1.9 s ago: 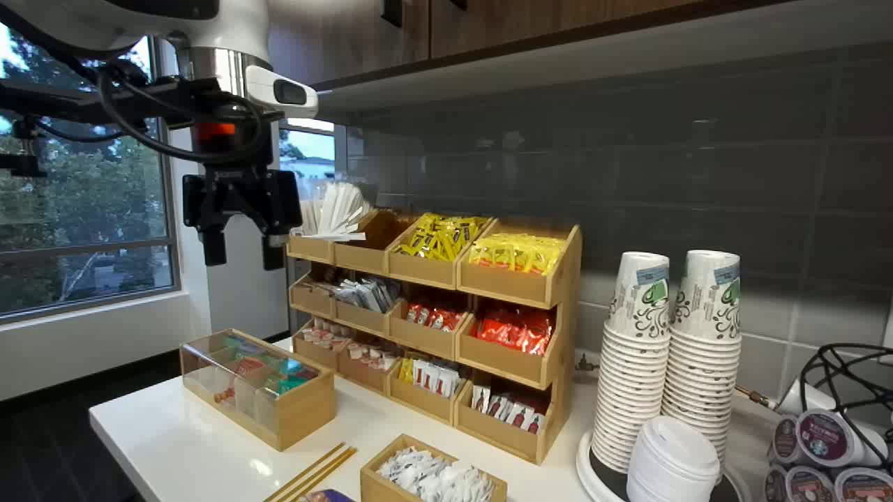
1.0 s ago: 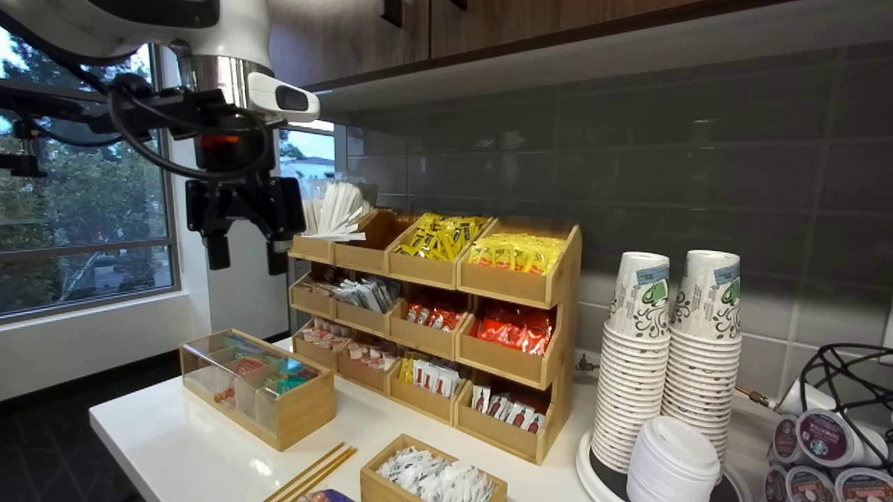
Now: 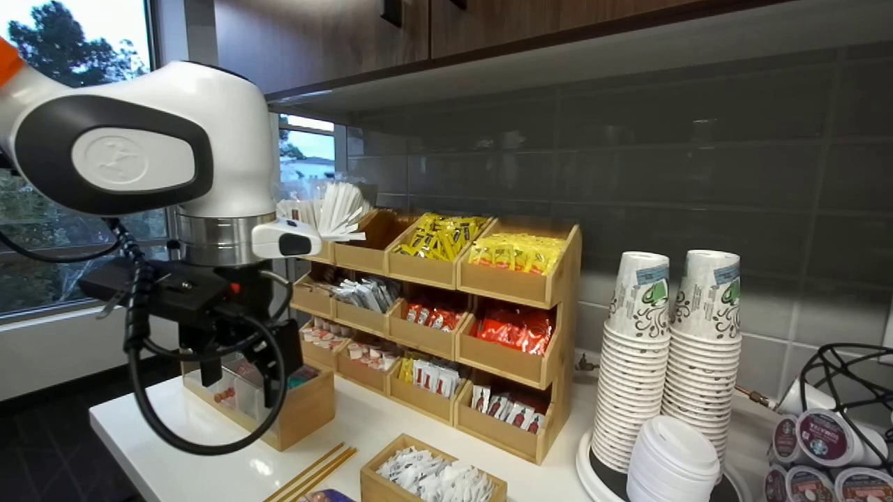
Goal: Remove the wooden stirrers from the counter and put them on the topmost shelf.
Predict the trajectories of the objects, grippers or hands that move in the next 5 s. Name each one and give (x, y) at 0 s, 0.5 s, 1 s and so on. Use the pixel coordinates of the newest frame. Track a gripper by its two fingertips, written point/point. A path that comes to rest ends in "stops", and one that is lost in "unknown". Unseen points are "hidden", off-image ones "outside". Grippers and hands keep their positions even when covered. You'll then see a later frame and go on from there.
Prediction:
gripper: (273, 403)/(215, 385) (286, 402)/(229, 384) (319, 432)/(270, 410) (325, 469)/(280, 444) (342, 459)/(298, 437) (354, 462)/(310, 441) (354, 473)/(321, 457) (348, 466)/(341, 462) (345, 459)/(343, 458) (336, 452)/(336, 452) (336, 448)/(315, 440)

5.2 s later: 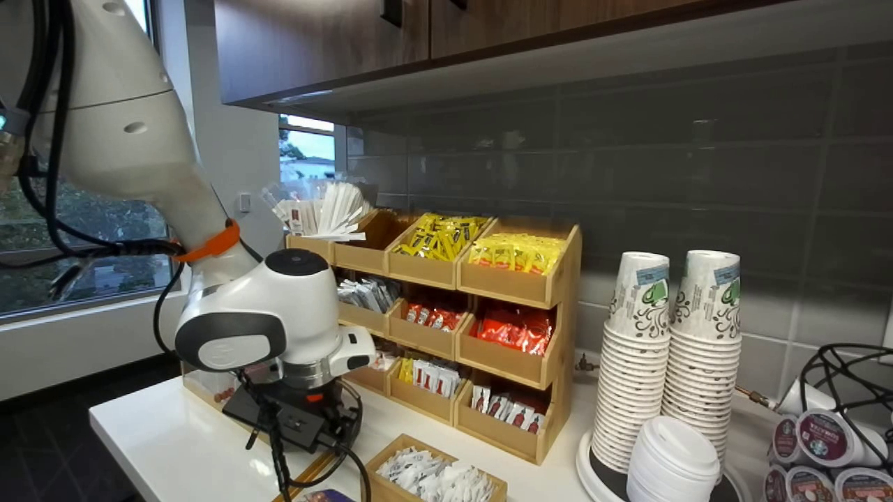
wooden stirrers: (308, 475) (309, 475) (310, 475) (320, 474) (320, 469) (317, 440) (313, 378) (308, 300) (313, 256) (327, 239) (351, 222)
gripper: (340, 450)/(310, 437) (348, 454)/(305, 436) (344, 458)/(325, 451) (340, 457)/(337, 455) (337, 453)/(334, 452) (340, 424)/(337, 423) (337, 366)/(334, 365) (323, 286)/(320, 285) (323, 235)/(320, 235) (329, 230)/(326, 230) (357, 209)/(354, 209)

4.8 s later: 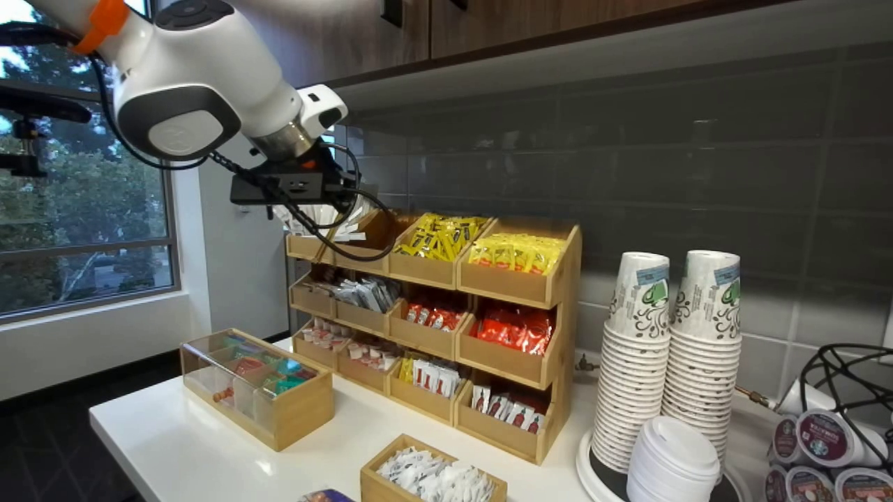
wooden stirrers: (342, 224) (364, 219) (376, 215) (383, 216) (385, 225) (384, 233) hidden hidden hidden hidden hidden
gripper: (348, 212)/(345, 212) (369, 208)/(366, 208) (381, 197)/(379, 197) (392, 192)/(390, 192) (398, 199)/(396, 199) (402, 210)/(399, 210) (411, 210)/(390, 209) (423, 207)/(388, 205) (410, 215)/(372, 213) (393, 209)/(351, 208) (377, 194)/(332, 196)

